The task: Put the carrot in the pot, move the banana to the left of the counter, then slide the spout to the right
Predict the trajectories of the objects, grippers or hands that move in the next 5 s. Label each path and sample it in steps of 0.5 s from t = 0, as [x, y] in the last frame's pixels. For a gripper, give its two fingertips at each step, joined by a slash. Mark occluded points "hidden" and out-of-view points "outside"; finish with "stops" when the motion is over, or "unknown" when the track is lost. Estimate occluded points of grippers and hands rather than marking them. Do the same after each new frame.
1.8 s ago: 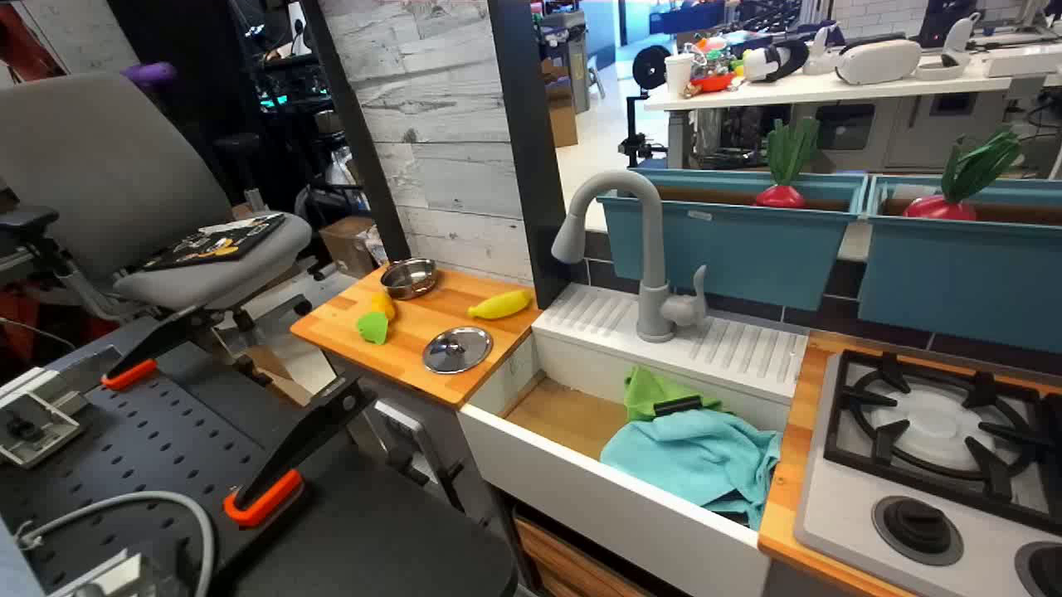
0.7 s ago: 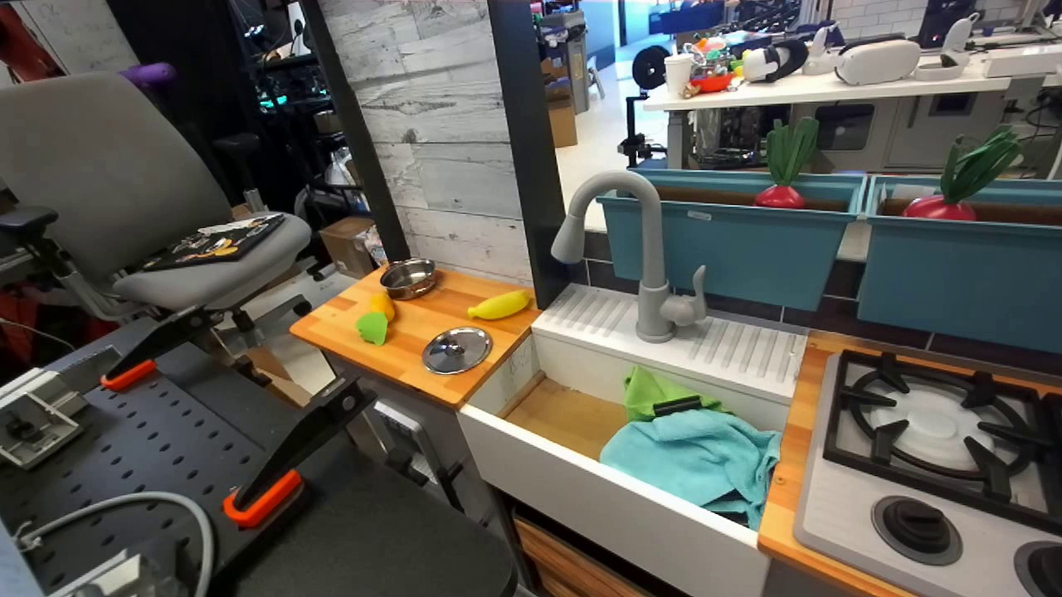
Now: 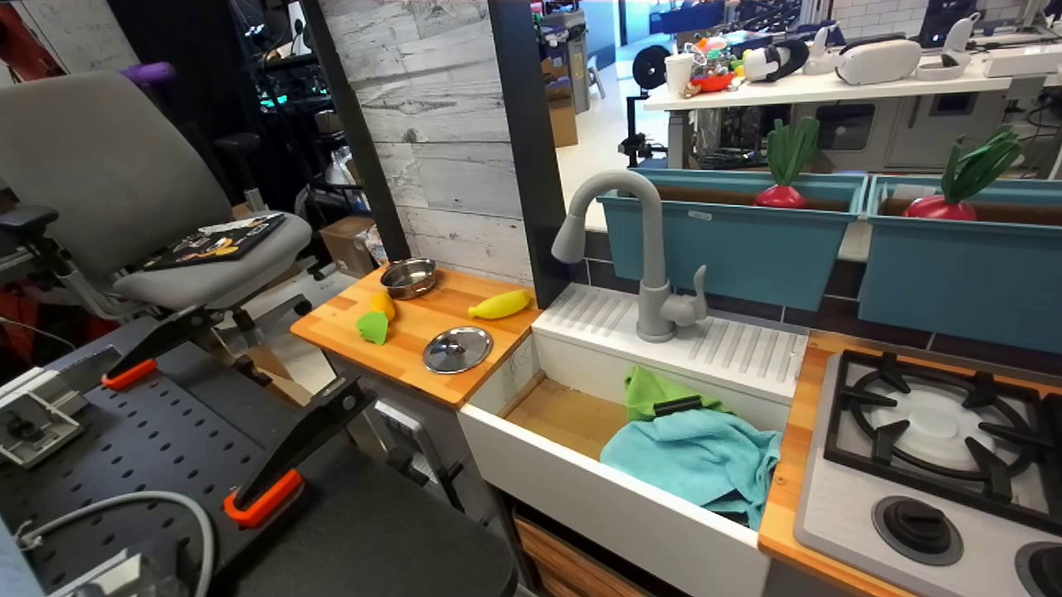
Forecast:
orange toy carrot with green leaves: [377, 317] [377, 317] [377, 317] [377, 317] [377, 317] [377, 317] [381, 314] [383, 309] [385, 305] [379, 292] [386, 263]
gripper: outside [430, 67]/[348, 73] [423, 201]/[353, 199] [409, 260]/[342, 261] [409, 277]/[349, 282] [411, 295]/[355, 303] [418, 306]/[372, 314] [410, 310]/[395, 313] [405, 313]/[400, 314] [394, 312]/[389, 314] [401, 259]/[396, 261]

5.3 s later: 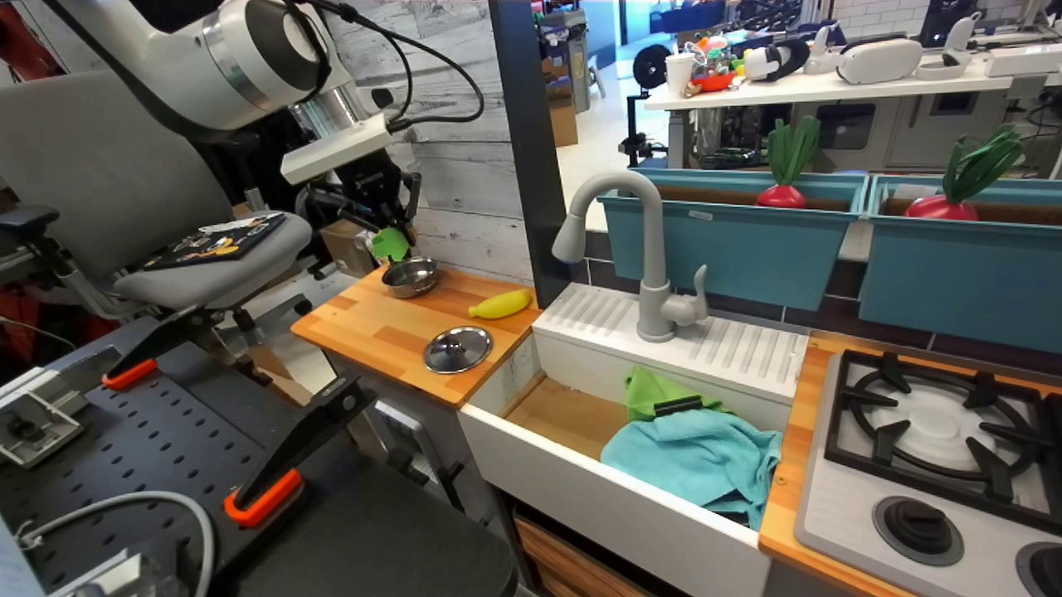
orange toy carrot with green leaves: [395, 239] [404, 250] [406, 261] [412, 267] [410, 274] [407, 280] stops
gripper: [413, 244]/[408, 246] [423, 255]/[418, 257] [423, 269]/[418, 271] [427, 276]/[418, 280] [438, 268]/[402, 283] [437, 254]/[390, 274] [423, 245]/[372, 265] [457, 259]/[406, 266] [485, 285]/[443, 280] [485, 300]/[448, 292] [497, 300]/[460, 290]

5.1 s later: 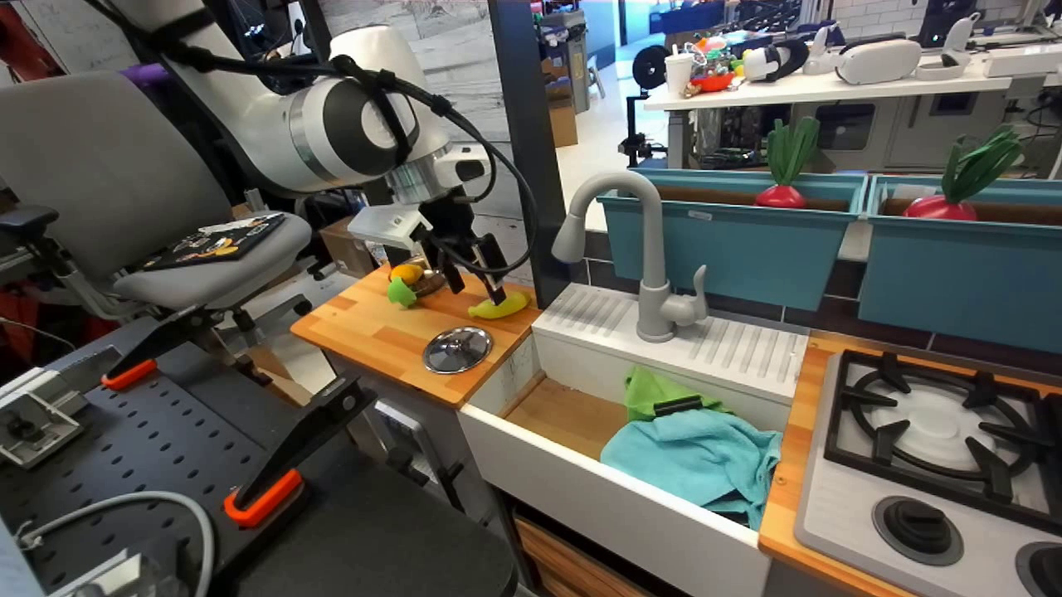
yellow toy banana: [499, 305] [496, 303] [482, 303] [462, 299] [425, 287] [390, 289] [365, 295] [375, 303] [385, 311] [392, 317] [393, 319]
gripper: [498, 301]/[460, 292] [500, 313]/[477, 306] [496, 313]/[483, 309] [470, 308]/[457, 308] [436, 291]/[422, 296] [405, 289]/[390, 295] [379, 303]/[362, 309] [388, 315]/[372, 321] [406, 319]/[389, 325] [422, 311]/[380, 325] [425, 296]/[370, 315]

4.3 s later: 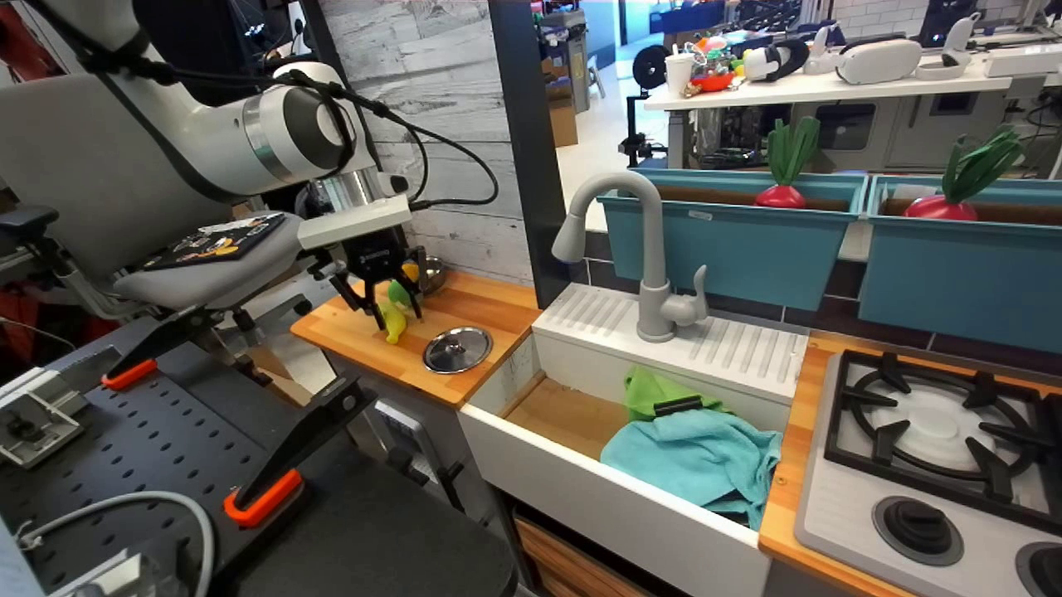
gripper: [418, 316]/[386, 326] [427, 301]/[373, 320] [415, 278]/[358, 298] [428, 272]/[366, 280] [459, 283]/[400, 267] [498, 268]/[442, 242] [541, 240]/[487, 211] [580, 235]/[528, 204] [580, 229]/[531, 199] [585, 243]/[545, 214] [575, 246]/[559, 234]

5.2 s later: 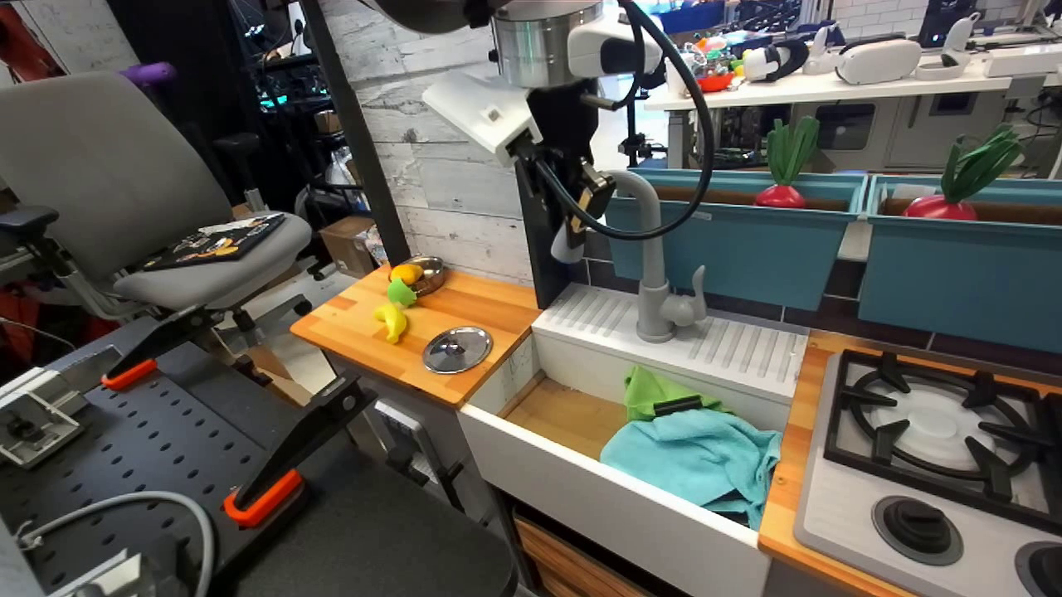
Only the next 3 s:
gripper: [575, 247]/[558, 235] [575, 252]/[557, 240] [578, 258]/[558, 247] [593, 284]/[570, 271] [593, 385]/[565, 362] [573, 379]/[509, 333] [514, 336]/[445, 301]

